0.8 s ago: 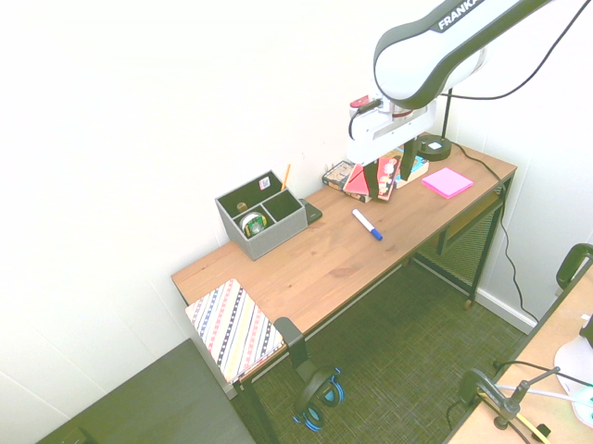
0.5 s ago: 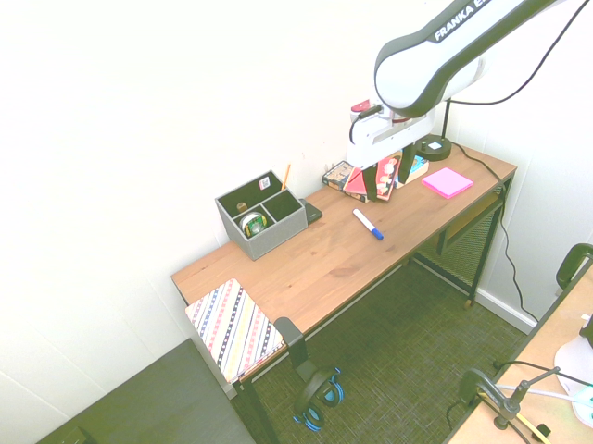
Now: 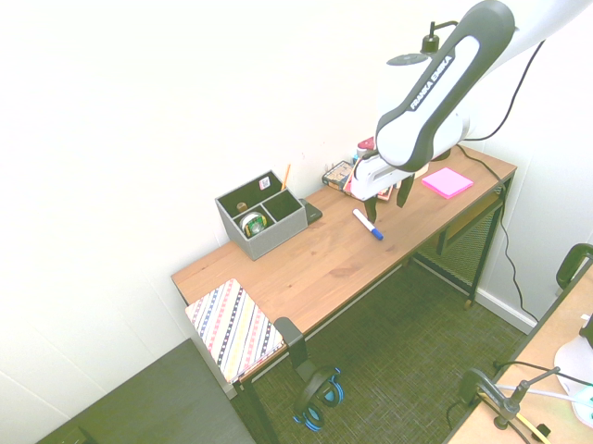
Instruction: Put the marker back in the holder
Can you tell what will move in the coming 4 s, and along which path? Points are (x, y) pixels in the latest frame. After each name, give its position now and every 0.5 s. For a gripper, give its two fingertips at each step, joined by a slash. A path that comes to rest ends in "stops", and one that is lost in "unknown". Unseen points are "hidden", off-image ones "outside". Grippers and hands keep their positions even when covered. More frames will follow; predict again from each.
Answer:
white marker with blue cap: (368, 225) (368, 225) (368, 225) (368, 225) (366, 222) (340, 206) (317, 191) (302, 198) (289, 204)
gripper: (398, 204)/(374, 219) (392, 214)/(369, 228) (387, 219)/(363, 232) (384, 220)/(365, 230) (377, 226)/(372, 229) (363, 215)/(361, 215) (322, 195)/(320, 195) (299, 206)/(297, 205) (294, 205)/(292, 204)

